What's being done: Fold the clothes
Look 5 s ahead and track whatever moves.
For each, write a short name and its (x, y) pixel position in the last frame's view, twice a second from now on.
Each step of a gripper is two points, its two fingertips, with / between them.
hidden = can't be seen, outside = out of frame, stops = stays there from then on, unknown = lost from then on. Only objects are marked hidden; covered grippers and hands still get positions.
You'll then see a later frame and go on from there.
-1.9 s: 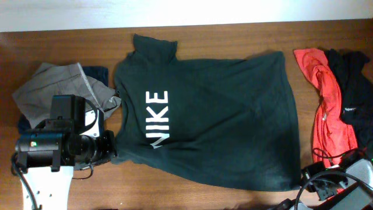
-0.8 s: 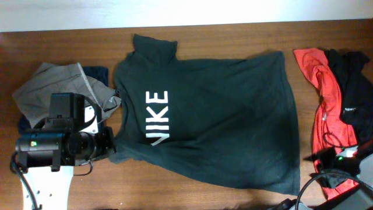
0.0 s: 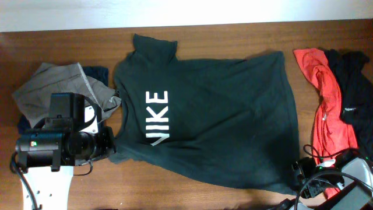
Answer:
dark green Nike T-shirt: (210, 117) (210, 117) (210, 117) (209, 115) (209, 111) (209, 103) (209, 99) stops
robot's right gripper: (284, 169)/(290, 186) (285, 160)/(286, 163) (291, 126)/(291, 126) (273, 118)/(273, 118) (275, 95)/(275, 95) (276, 97)/(281, 104) (281, 142)/(288, 152) (276, 149)/(282, 160) (274, 149)/(282, 161) (276, 156)/(284, 167) (283, 159)/(283, 160)

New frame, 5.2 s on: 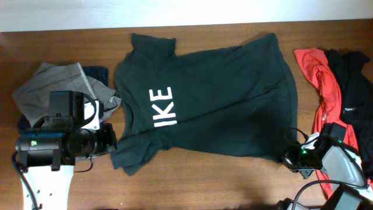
robot's left gripper: (109, 141)/(115, 139) (131, 148)/(138, 147) (141, 162)/(149, 161) (144, 161)/(150, 160) (146, 154)/(153, 155) (150, 156)/(156, 159) (146, 150)/(153, 152) (148, 154)/(148, 154) (148, 151)/(148, 151) (152, 148)/(152, 148) (151, 147)/(151, 147)
robot's right gripper: (281, 160)/(281, 161) (292, 146)/(292, 146) (292, 146)/(292, 146) (292, 146)/(292, 146) (291, 145)/(291, 145) (291, 145)/(291, 145) (291, 145)/(291, 145) (291, 145)/(291, 145) (295, 139)/(295, 139) (297, 137)/(297, 137) (300, 138)/(300, 138)

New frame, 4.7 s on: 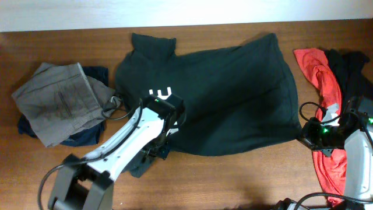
robot's left gripper: (149, 157)/(149, 157) (145, 155)/(145, 155) (158, 151)/(158, 151) (170, 155)/(170, 155) (173, 135)/(173, 135) (157, 116)/(164, 121) (151, 148)/(164, 153) (158, 156)/(169, 160) (161, 160)/(161, 160) (154, 126)/(154, 126) (144, 107)/(144, 107)
robot's right gripper: (297, 137)/(297, 137) (310, 130)/(310, 130) (330, 121)/(331, 121) (338, 101)/(338, 101) (316, 82)/(316, 82) (294, 71)/(304, 77) (298, 95)/(310, 105) (296, 96)/(308, 106) stops

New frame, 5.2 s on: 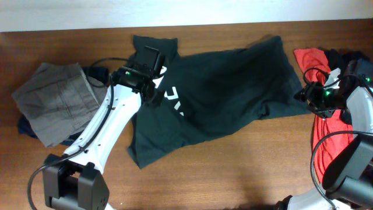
robot's left gripper: (147, 96)/(147, 96) (133, 95)/(150, 101) (130, 140)/(147, 138) (128, 150)/(143, 144) (130, 146)/(130, 146) (109, 145)/(109, 145) (109, 145)/(109, 145) stops
robot's right gripper: (295, 96)/(306, 106) (295, 96)/(306, 107) (293, 98)/(306, 109) (291, 99)/(304, 108) (290, 100)/(304, 108) (291, 105)/(303, 112) (287, 98)/(301, 102) (281, 104)/(292, 108) (281, 105)/(293, 109) (282, 104)/(296, 108) (292, 111)/(295, 112)

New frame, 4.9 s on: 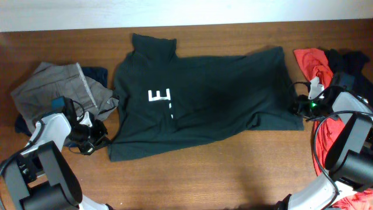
dark green Nike T-shirt: (197, 99) (198, 99) (200, 99) (201, 99) (202, 98) (202, 98) (204, 99) (206, 100) (207, 101) (211, 103) (214, 106)
robot's left gripper: (111, 143)/(111, 143) (111, 143)/(111, 143) (111, 143)/(111, 143) (111, 142)/(111, 142) (107, 135)/(107, 135) (108, 135)/(108, 135) (107, 135)/(107, 135) (102, 141)/(106, 137) (112, 122)/(114, 121) (123, 115)/(124, 115) (112, 101)/(120, 100)
robot's right gripper: (290, 109)/(296, 112) (301, 108)/(301, 108) (314, 114)/(314, 114) (310, 104)/(316, 106) (302, 117)/(315, 125) (297, 130)/(297, 130) (316, 121)/(317, 121) (314, 122)/(320, 125) (299, 104)/(300, 104) (288, 123)/(288, 123) (309, 144)/(310, 144)

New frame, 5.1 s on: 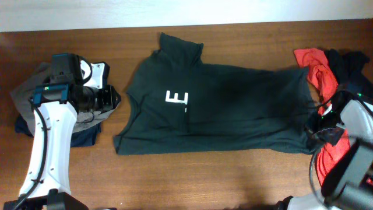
dark green Nike T-shirt: (215, 106) (216, 107) (216, 107) (216, 107) (216, 107) (217, 108) (216, 108) (216, 108) (217, 108) (220, 112) (219, 120)
robot's left gripper: (112, 98)/(120, 97) (130, 53)/(139, 54) (156, 22)/(166, 24) (158, 38)/(167, 40) (167, 42)/(167, 42) (148, 38)/(148, 38) (145, 40)/(145, 40) (145, 40)/(145, 40) (144, 43)/(144, 43) (137, 65)/(137, 65) (136, 88)/(136, 88)
robot's right gripper: (308, 135)/(311, 137) (287, 102)/(296, 106) (277, 94)/(288, 99) (275, 99)/(285, 105) (276, 99)/(287, 105) (292, 73)/(304, 77) (289, 65)/(300, 70) (287, 65)/(292, 68) (303, 68)/(303, 68) (316, 76)/(316, 76) (320, 93)/(320, 93)

